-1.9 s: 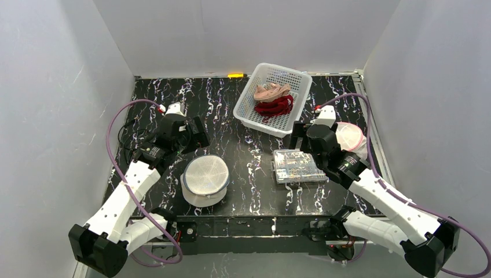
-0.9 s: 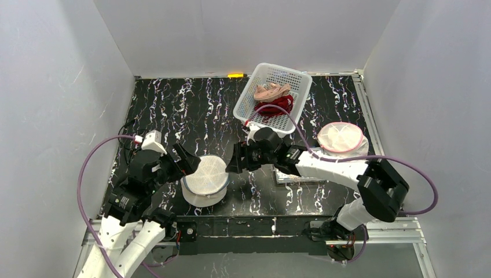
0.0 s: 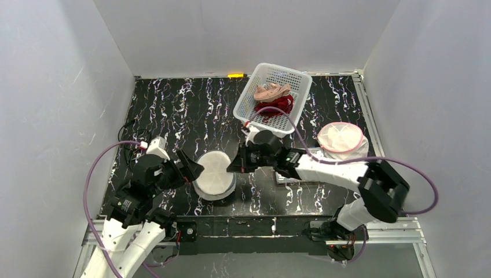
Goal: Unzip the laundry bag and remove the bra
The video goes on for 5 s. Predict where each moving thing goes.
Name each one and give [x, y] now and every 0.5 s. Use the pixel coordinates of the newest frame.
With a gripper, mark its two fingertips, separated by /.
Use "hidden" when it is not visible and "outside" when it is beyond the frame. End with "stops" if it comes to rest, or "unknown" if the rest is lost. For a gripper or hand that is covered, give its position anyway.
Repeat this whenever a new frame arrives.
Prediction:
white mesh laundry bag with blue trim: [214, 176] [227, 172] [240, 169] [240, 169] [241, 170] [241, 170] [233, 168] [224, 163] stops
robot's left gripper: [185, 174]/[203, 167] [203, 180]/[216, 172] [214, 170]/[226, 165] [221, 173]/[230, 169] [223, 176]/[229, 173] [228, 177]/[229, 176] [223, 171]/[224, 171] [216, 165]/[216, 164] [217, 157]/[218, 156] stops
robot's right gripper: [228, 168]/[228, 168] [258, 170]/[258, 170] [256, 166]/[256, 166] [256, 167]/[256, 167] [256, 168]/[256, 168] [256, 169]/[256, 169] [259, 152]/[274, 149] [279, 145]/[299, 144] [255, 160]/[270, 154] [236, 170]/[245, 165] [233, 169]/[240, 166]

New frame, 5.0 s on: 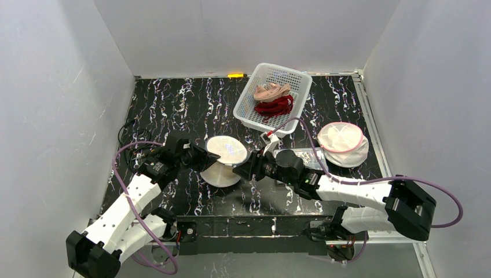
white mesh laundry bag with blue trim: [224, 161] [225, 161] [222, 161] [214, 160] [212, 159] [218, 158] [219, 157] stops
robot's left gripper: [219, 157]/[219, 156] [219, 158]/[220, 157] [219, 159]/[219, 158] [217, 159]/[218, 158] [209, 148]/[210, 147] [214, 149]/[215, 147] stops
robot's right gripper: [233, 169]/[240, 166] [232, 171]/[238, 169] [232, 169]/[237, 168] [232, 173]/[243, 170] [242, 162]/[254, 156] [234, 160]/[242, 154] [230, 161]/[237, 157] [229, 161]/[234, 158] [229, 159]/[232, 157] [231, 156]/[233, 156] [233, 156]/[233, 156]

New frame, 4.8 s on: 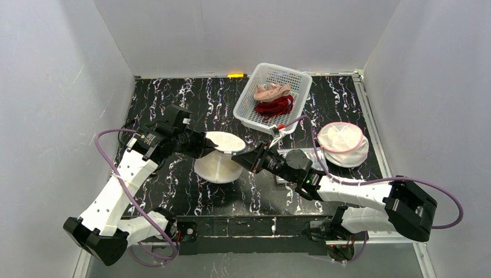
white mesh laundry bag with blue trim: [220, 157] [228, 157] [240, 155] [244, 156] [243, 157] stops
robot's left gripper: [216, 147]/[217, 146] [220, 147]/[221, 146] [237, 154]/[237, 153] [237, 156]/[238, 155] [219, 167]/[233, 158] [219, 174]/[229, 165] [229, 171]/[235, 167] [234, 166]/[235, 166] stops
robot's right gripper: [232, 156]/[233, 156] [236, 155]/[236, 155] [252, 166]/[252, 166] [260, 169]/[260, 169] [253, 172]/[253, 172] [242, 180]/[242, 180] [238, 179]/[238, 179] [238, 178]/[238, 178] [245, 176]/[245, 176] [255, 175]/[255, 175] [258, 177]/[258, 177]

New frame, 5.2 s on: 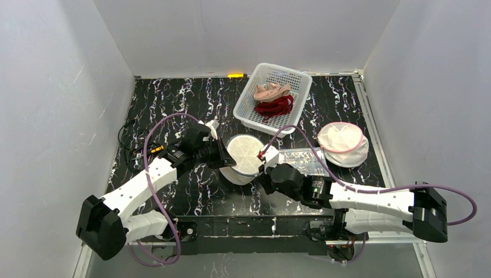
robot's left gripper: [234, 163]/[235, 163] [221, 169]/[235, 163] [220, 176]/[230, 167] [224, 174]/[232, 167] [226, 171]/[229, 169] [229, 170]/[230, 169] [231, 170]/[232, 169] [227, 166]/[239, 162] [219, 180]/[231, 172] [228, 175]/[236, 169] [232, 172]/[233, 171]
robot's right gripper: [257, 178]/[257, 178] [251, 176]/[251, 176] [238, 181]/[238, 181] [234, 180]/[234, 180] [234, 180]/[234, 180] [242, 177]/[242, 177] [253, 179]/[253, 179] [251, 180]/[251, 180] [238, 181]/[238, 181] stops

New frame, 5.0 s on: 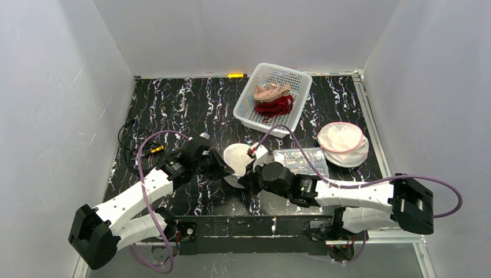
white mesh laundry bag with blue trim: [242, 165] [244, 165] [246, 164] [250, 161] [245, 161] [244, 165] [247, 165] [252, 159] [249, 160] [246, 162] [244, 163]
robot's left gripper: [232, 171]/[233, 171] [232, 171]/[233, 170] [238, 167]/[239, 166] [228, 170]/[242, 164] [227, 179]/[237, 170] [233, 173]/[234, 171] [234, 172]/[235, 171] [240, 159]/[242, 159] [221, 174]/[235, 167] [227, 180]/[240, 170] [232, 176]/[236, 172]
robot's right gripper: [239, 180]/[239, 180] [250, 180]/[250, 180] [252, 182]/[252, 182] [247, 182]/[247, 182] [236, 181]/[236, 181] [237, 180]/[237, 180] [250, 180]/[250, 180] [254, 178]/[254, 178] [251, 180]/[251, 180] [241, 182]/[241, 182] [239, 182]/[239, 182]

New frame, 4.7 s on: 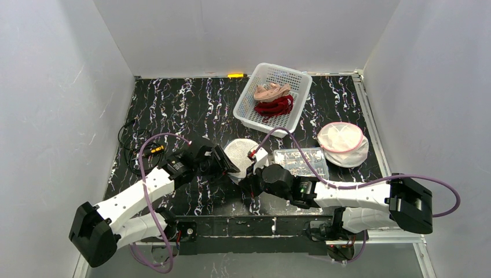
robot's left gripper: [229, 179]/[239, 170] [235, 173]/[236, 172] [235, 172]/[236, 171] [241, 160]/[241, 160] [223, 170]/[237, 164] [224, 179]/[236, 169] [233, 177]/[240, 170] [236, 173]/[237, 173] [237, 169]/[238, 168] [241, 156]/[242, 155] [223, 173]/[236, 168]
robot's right gripper: [239, 183]/[239, 183] [241, 181]/[241, 181] [253, 179]/[253, 179] [255, 178]/[255, 178] [250, 181]/[250, 181] [244, 183]/[244, 183] [241, 182]/[241, 182] [245, 181]/[245, 181] [256, 179]/[256, 179] [251, 177]/[251, 177] [247, 182]/[247, 182]

